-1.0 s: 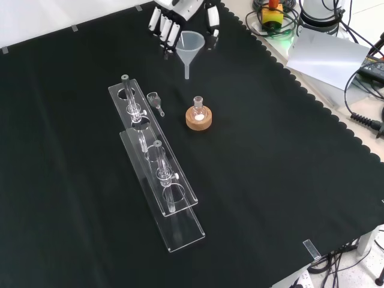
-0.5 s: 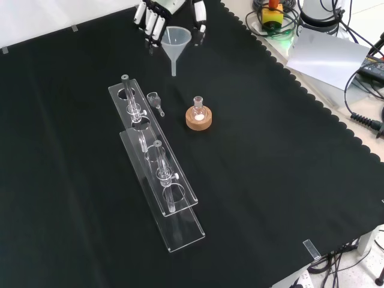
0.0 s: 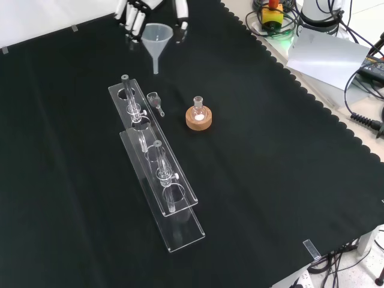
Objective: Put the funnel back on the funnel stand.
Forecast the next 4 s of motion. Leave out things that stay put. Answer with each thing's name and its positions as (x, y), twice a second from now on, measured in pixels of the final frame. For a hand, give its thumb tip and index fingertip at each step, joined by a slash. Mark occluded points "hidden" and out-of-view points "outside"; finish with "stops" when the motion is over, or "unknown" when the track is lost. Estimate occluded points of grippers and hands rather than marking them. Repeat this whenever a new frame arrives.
translucent plastic funnel: (157, 41) (128, 47) (117, 56) (118, 65) (120, 73) (122, 81) (124, 86) stops
five-fingered robot hand: (178, 41)/(136, 43) (151, 48)/(107, 50) (139, 56)/(95, 59) (140, 65)/(97, 70) (142, 70)/(97, 75) (144, 74)/(98, 80) (151, 75)/(101, 83) (170, 61)/(119, 67) (183, 49)/(133, 53)

